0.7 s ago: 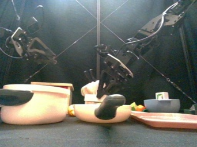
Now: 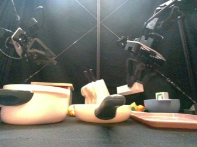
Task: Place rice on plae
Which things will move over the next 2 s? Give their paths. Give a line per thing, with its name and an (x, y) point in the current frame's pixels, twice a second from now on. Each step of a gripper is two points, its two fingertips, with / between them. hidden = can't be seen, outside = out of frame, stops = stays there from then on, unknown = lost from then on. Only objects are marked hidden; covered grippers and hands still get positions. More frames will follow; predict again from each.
white rice block: (130, 89) (149, 96) (167, 102) (175, 108) (175, 113)
right gripper: (130, 87)/(135, 85) (146, 94)/(149, 92) (162, 101)/(162, 99) (168, 107)/(168, 104) (165, 109)/(164, 106)

